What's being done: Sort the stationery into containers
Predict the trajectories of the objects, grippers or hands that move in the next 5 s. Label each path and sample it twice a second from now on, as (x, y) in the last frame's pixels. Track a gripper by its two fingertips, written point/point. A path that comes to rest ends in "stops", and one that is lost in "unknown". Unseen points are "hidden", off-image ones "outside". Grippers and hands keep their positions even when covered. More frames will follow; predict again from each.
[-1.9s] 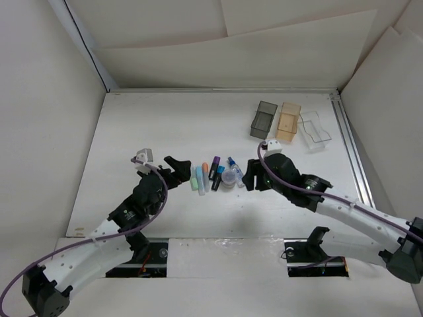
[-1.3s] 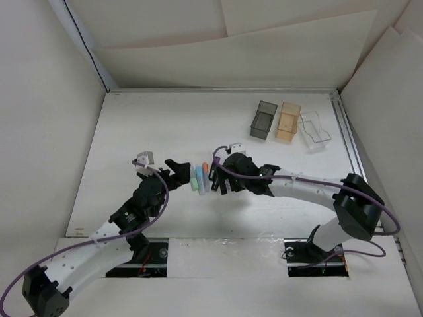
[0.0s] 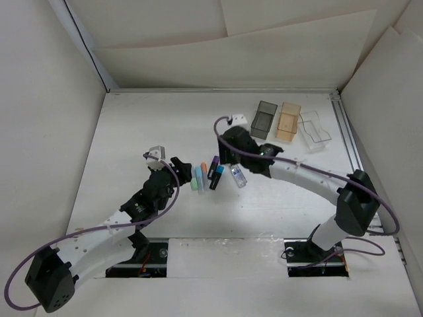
clear bottle with blue cap: (237, 172) (237, 172) (237, 172) (237, 172) (237, 172) (237, 172) (241, 156) (248, 132) (259, 106) hidden (258, 121)
robot's left gripper: (176, 166)/(189, 163) (181, 168)/(197, 166) (183, 168)/(199, 166) stops
robot's right gripper: (222, 155)/(236, 152) (256, 96)/(269, 98) (263, 108)/(275, 110) (260, 108)/(275, 110) (263, 113)/(263, 113) (233, 168)/(245, 165) (233, 172)/(239, 169) (241, 136)/(247, 136) (257, 101)/(263, 103) (261, 113)/(267, 115) (258, 104)/(273, 108)

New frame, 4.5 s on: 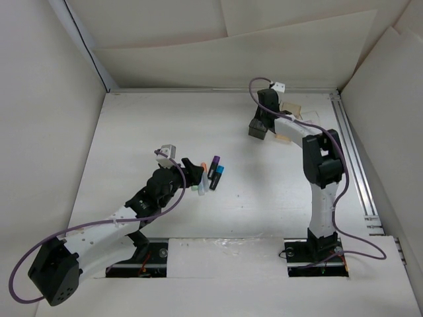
black marker with blue cap: (217, 178) (217, 178) (217, 178) (215, 177) (213, 175) (213, 175) (216, 174) (222, 172) (244, 148) (269, 128) (279, 124)
robot's left gripper: (188, 168)/(202, 167) (187, 167)/(201, 167) (183, 170)/(193, 168) (182, 173)/(191, 170) (184, 170)/(193, 168) (182, 167)/(191, 165) (182, 168)/(190, 166) (177, 168)/(187, 165) (178, 169)/(188, 166) (184, 172)/(194, 170) (188, 173)/(198, 171)
robot's right gripper: (261, 113)/(267, 115) (258, 104)/(273, 108) (222, 153)/(223, 152) (216, 178)/(226, 176) (214, 177)/(222, 175) (211, 177)/(221, 175) (210, 175)/(219, 174) (218, 171)/(223, 171) (224, 162)/(229, 162) (278, 114)/(283, 116) (291, 115)/(296, 117)

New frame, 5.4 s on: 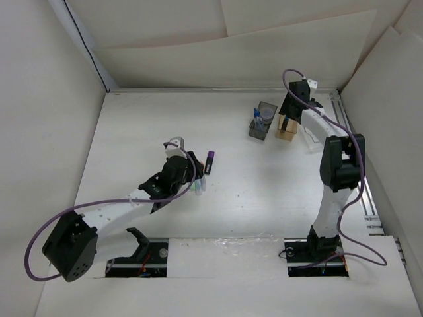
black marker with purple cap: (210, 162) hidden hidden hidden hidden hidden (274, 115) (286, 110) (290, 112) (290, 108) (287, 116)
robot's left gripper: (192, 167)/(202, 165) (199, 160)/(212, 158) (205, 158)/(215, 157) (205, 159)/(214, 158) (208, 160)/(214, 160) (235, 129)/(241, 129) (272, 115)/(278, 115) (287, 108)/(292, 108) (289, 112)/(293, 112) (289, 105)/(293, 105) (285, 109)/(290, 109)
robot's right gripper: (287, 112)/(298, 117) (283, 113)/(283, 113) (278, 138)/(285, 140) (274, 142)/(281, 144) (274, 141)/(282, 143) (291, 128)/(307, 133) (292, 117)/(309, 122) (288, 119)/(305, 123) (286, 119)/(303, 121) (284, 120)/(299, 121) (282, 121)/(298, 122)

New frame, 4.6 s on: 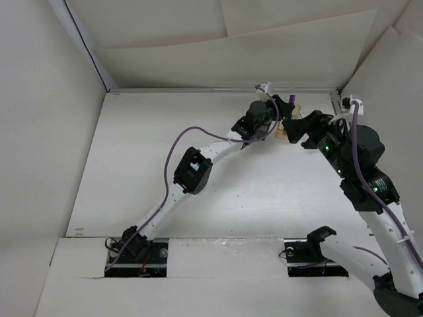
black marker with purple cap: (290, 107) (287, 118) (283, 125) stops
orange-capped highlighter: hidden hidden hidden hidden hidden (202, 176) (200, 174) (201, 172) (203, 170) (203, 168) (253, 127)
robot's left gripper: (288, 105)/(293, 105) (284, 109)/(290, 109) (281, 110)/(292, 110) (272, 91)/(280, 92) (200, 140)/(205, 138) (173, 163)/(179, 159) stops
robot's right gripper: (284, 120)/(299, 121) (282, 121)/(298, 122) (280, 122)/(296, 123) (291, 123)/(291, 123) (241, 154)/(243, 153) (211, 177)/(219, 175) (199, 170)/(206, 169) (195, 166)/(203, 164) (194, 159)/(201, 158) (198, 164)/(201, 163) (224, 122)/(228, 122)

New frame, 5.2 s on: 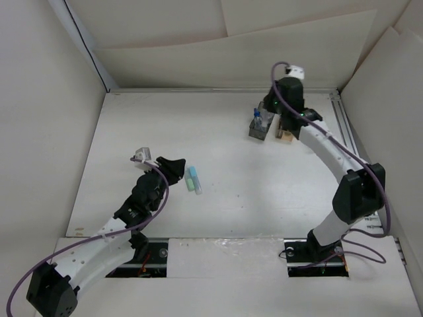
orange-capped highlighter: (268, 114) hidden hidden hidden (325, 119) hidden hidden hidden hidden (314, 132) (314, 132)
robot's left gripper: (177, 161)/(183, 159) (183, 162)/(189, 160) (183, 162)/(189, 160) (183, 162)/(190, 160) (183, 162)/(190, 160) (183, 162)/(190, 160) (183, 162)/(189, 160) (183, 162)/(189, 160) (183, 162)/(189, 160) (178, 165)/(182, 163) (171, 165)/(175, 163)
robot's right gripper: (264, 100)/(267, 101) (323, 107)/(326, 109) (335, 119)/(338, 121) (339, 119)/(342, 120) (334, 118)/(336, 119) (333, 116)/(336, 117) (329, 115)/(333, 117) (328, 116)/(333, 118) (303, 104)/(305, 105) (215, 148)/(215, 148) (191, 175)/(201, 171)

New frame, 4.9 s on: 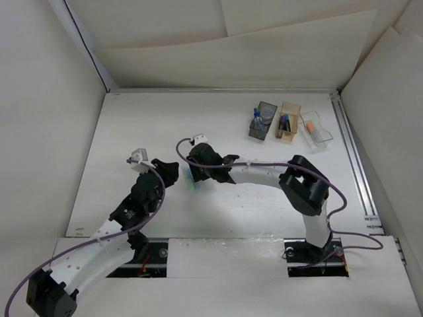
light blue highlighter: (196, 180) (196, 180) (196, 180) (200, 175) (210, 162) hidden (332, 112) (331, 114) (328, 117) hidden hidden
robot's left gripper: (172, 164)/(176, 162) (170, 165)/(175, 163) (170, 166)/(175, 164) (167, 165)/(172, 162) (170, 166)/(174, 164) (179, 166)/(183, 164) (181, 166)/(186, 164) stops
robot's right gripper: (194, 174)/(203, 170) (193, 170)/(198, 168) (192, 170)/(198, 168) (191, 173)/(197, 171) (198, 169)/(202, 168) (301, 103)/(305, 105) (332, 112)/(336, 114) (341, 114)/(345, 115) (334, 120)/(338, 120) (329, 120)/(332, 121) (323, 119)/(330, 120)

